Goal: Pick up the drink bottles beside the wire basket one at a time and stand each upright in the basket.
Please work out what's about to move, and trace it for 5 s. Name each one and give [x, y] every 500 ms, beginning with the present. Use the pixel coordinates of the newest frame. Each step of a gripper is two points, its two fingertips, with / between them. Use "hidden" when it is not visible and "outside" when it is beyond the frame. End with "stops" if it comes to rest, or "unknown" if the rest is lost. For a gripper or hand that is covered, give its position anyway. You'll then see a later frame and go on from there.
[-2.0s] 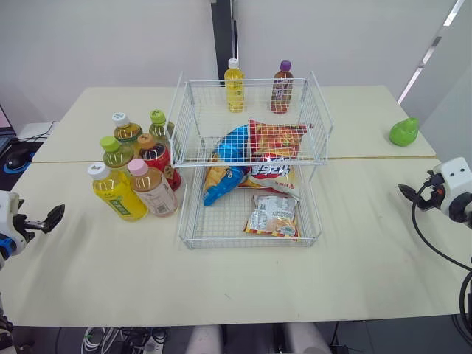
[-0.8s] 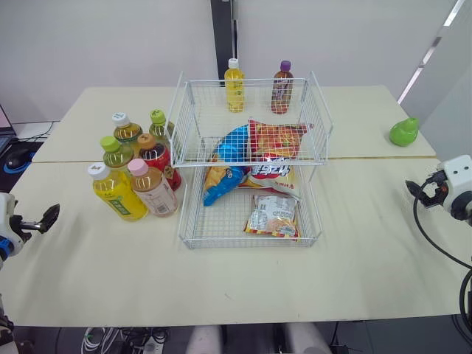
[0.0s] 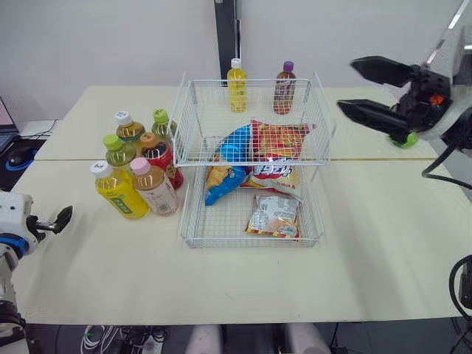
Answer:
large yellow drink bottle with white cap: [119, 193] [119, 193] [119, 193] [119, 193] [119, 193] [102, 181] [85, 169] [67, 157] [161, 115] [254, 73] [297, 68]
left gripper: [31, 201]/[72, 206] [14, 219]/[54, 221] [0, 237]/[34, 236] [17, 211]/[65, 211] [73, 164]/[112, 167] [65, 146]/[95, 150] [57, 128]/[78, 133] [49, 111]/[60, 116] [157, 65]/[168, 72] [265, 20]/[275, 29] [316, 21]/[327, 32]
right gripper: [337, 103]/[350, 63] [305, 126]/[313, 85] [278, 146]/[280, 102] [270, 142]/[270, 99] [274, 147]/[280, 100] [275, 143]/[281, 97] [276, 139]/[283, 93] [277, 135]/[285, 90] [295, 130]/[312, 87] [312, 126]/[339, 84] [327, 127]/[361, 86]

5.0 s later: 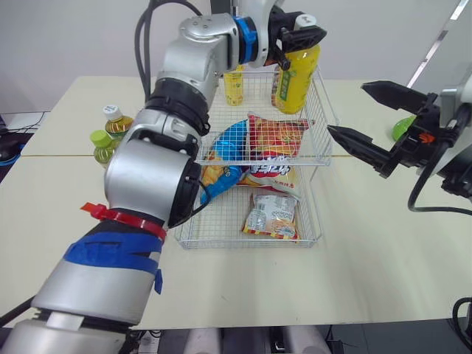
pale green tea bottle with green cap: [120, 164] [120, 164] [120, 164] [120, 164] [120, 164] [120, 164] [120, 164] [120, 164] [118, 160] [83, 15] [231, 32]
left gripper: [316, 21]/[327, 32] [297, 2]/[328, 27] [168, 0]/[201, 8] [111, 73]/[150, 78] [53, 146]/[98, 149] [44, 159]/[88, 163] [86, 134]/[122, 140] [98, 132]/[122, 136] [103, 128]/[120, 133] outside [237, 0]/[249, 0]
right gripper: [327, 127]/[361, 86] [327, 132]/[359, 91] [294, 131]/[311, 86] [278, 133]/[290, 89] [261, 136]/[269, 91] [255, 137]/[261, 91] [263, 136]/[274, 91] [265, 136]/[277, 90] [265, 136]/[277, 88] [268, 123]/[282, 79] [284, 116]/[306, 72]

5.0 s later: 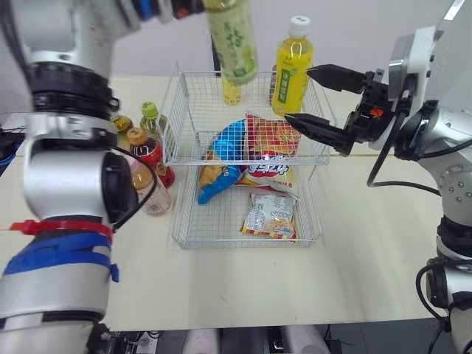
pale green tea bottle with green cap: [231, 32] [251, 59] [259, 72] stops
amber tea bottle with green label and white cap: [131, 139] hidden hidden hidden hidden [131, 139] [131, 139] [131, 139] [131, 139] [129, 137] [81, 79]
left gripper: [237, 0]/[249, 0] [257, 13]/[271, 22] [254, 7]/[278, 18] [203, 32]/[235, 40] [130, 87]/[167, 91] [57, 141]/[99, 143] [67, 126]/[105, 129] [99, 110]/[132, 114] [108, 109]/[137, 114] [114, 108]/[130, 111] [60, 41]/[77, 46]
right gripper: [284, 116]/[306, 72] [293, 117]/[319, 73] [297, 119]/[324, 75] [289, 122]/[311, 78] [274, 126]/[290, 80] [260, 129]/[269, 82] [264, 129]/[275, 81] [270, 128]/[285, 79] [271, 126]/[287, 77] stops

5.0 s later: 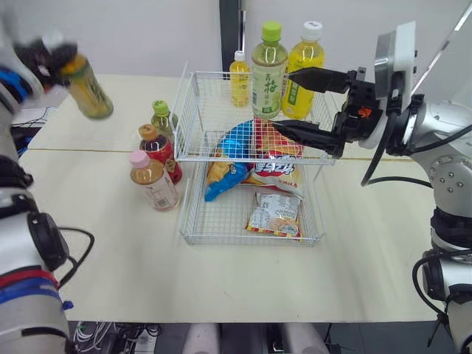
amber tea bottle with green label and white cap: [81, 79] [173, 22] [211, 47] [215, 63] [215, 69] [217, 70] stops
left gripper: [60, 41]/[77, 46] outside [220, 9]/[232, 18] [210, 4]/[231, 12] [182, 22]/[214, 27] [91, 130]/[127, 134] [0, 237]/[41, 242] [39, 206]/[84, 212] [104, 161]/[142, 171] [121, 154]/[156, 164] [129, 151]/[156, 159]
right gripper: [272, 123]/[288, 76] [273, 120]/[291, 73] [281, 122]/[303, 75] [284, 122]/[307, 74] [282, 122]/[304, 75] [264, 128]/[277, 81] [247, 134]/[251, 86] [249, 134]/[254, 86] [253, 133]/[260, 83] [256, 133]/[265, 85] [258, 132]/[267, 84]

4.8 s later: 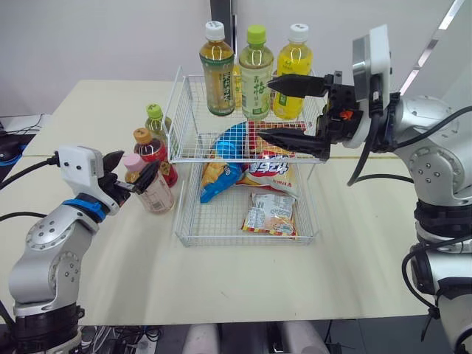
peach tea bottle with pink cap: [152, 187] [152, 187] [164, 140] [176, 93] [209, 65] [288, 93] [297, 94] [293, 94] stops
left gripper: [124, 150]/[159, 161] [137, 151]/[153, 157] [153, 97]/[168, 101] [169, 43]/[182, 45] [211, 11]/[222, 15] [309, 44]/[319, 61] [287, 27]/[306, 37] [219, 21]/[248, 22] [171, 73]/[204, 76] [124, 125]/[161, 131] [127, 128]/[162, 135]
right gripper: [257, 133]/[267, 84] [258, 132]/[268, 83] [266, 127]/[279, 79] [274, 121]/[290, 74] [285, 118]/[306, 72] [304, 120]/[332, 75] [306, 122]/[334, 78] [296, 127]/[318, 83] [279, 133]/[295, 87] [263, 140]/[272, 92] [258, 142]/[268, 93]

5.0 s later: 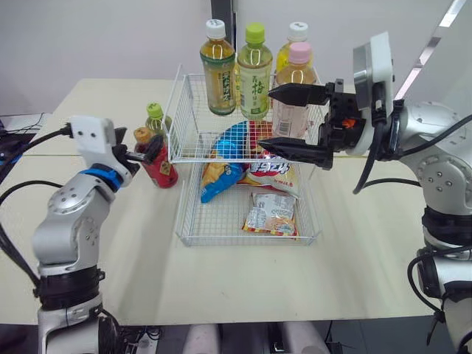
red-labelled drink bottle with orange cap: [158, 159] [158, 159] [147, 156] [182, 133] [217, 109] [248, 94] stops
left gripper: [127, 128]/[162, 135] [145, 127]/[164, 131] [134, 122]/[149, 126] [178, 92]/[192, 99] [223, 62]/[235, 72] [260, 41]/[273, 55] [255, 10]/[282, 35] [96, 35]/[134, 46] [113, 60]/[149, 69] [130, 85]/[163, 91] [147, 110]/[178, 114]
right gripper: [258, 142]/[268, 93] [265, 136]/[279, 87] [267, 135]/[280, 85] [272, 132]/[289, 82] [278, 128]/[297, 80] [282, 125]/[305, 78] [282, 126]/[305, 79] [265, 133]/[280, 83] [263, 133]/[278, 83] stops

